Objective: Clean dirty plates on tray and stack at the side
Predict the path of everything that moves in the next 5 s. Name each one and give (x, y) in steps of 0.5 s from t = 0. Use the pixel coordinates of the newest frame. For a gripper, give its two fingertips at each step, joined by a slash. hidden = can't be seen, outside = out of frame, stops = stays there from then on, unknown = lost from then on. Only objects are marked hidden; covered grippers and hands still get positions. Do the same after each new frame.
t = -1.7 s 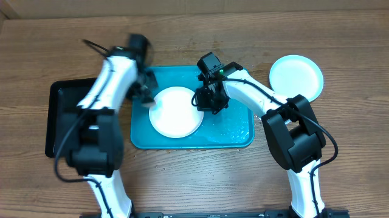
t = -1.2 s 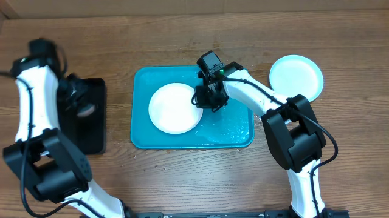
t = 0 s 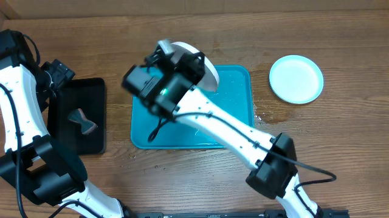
white plate: (193, 67) (191, 89) (250, 72) (289, 71) (299, 75) (297, 78) stops
robot's right gripper: (204, 57)/(204, 57) (192, 77)/(192, 77) (280, 61)/(280, 61) (332, 78)/(332, 78) (312, 82)/(337, 95) (328, 80)/(360, 95) (304, 127)/(338, 135) (295, 132)/(327, 136) (271, 132)/(302, 118) (270, 130)/(300, 119) (272, 128)/(303, 119)

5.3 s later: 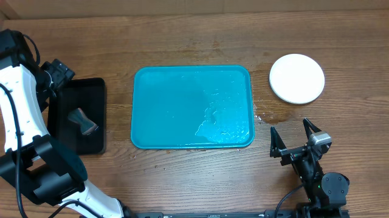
robot's left gripper: (49, 104)/(70, 79) (49, 104)/(70, 79) (49, 104)/(70, 79) (52, 111)/(73, 87) (47, 69)/(74, 52) (46, 60)/(87, 52) (73, 109)/(110, 102) (89, 122)/(124, 118) (99, 129)/(131, 125) (104, 129)/(135, 126) (104, 129)/(135, 126)

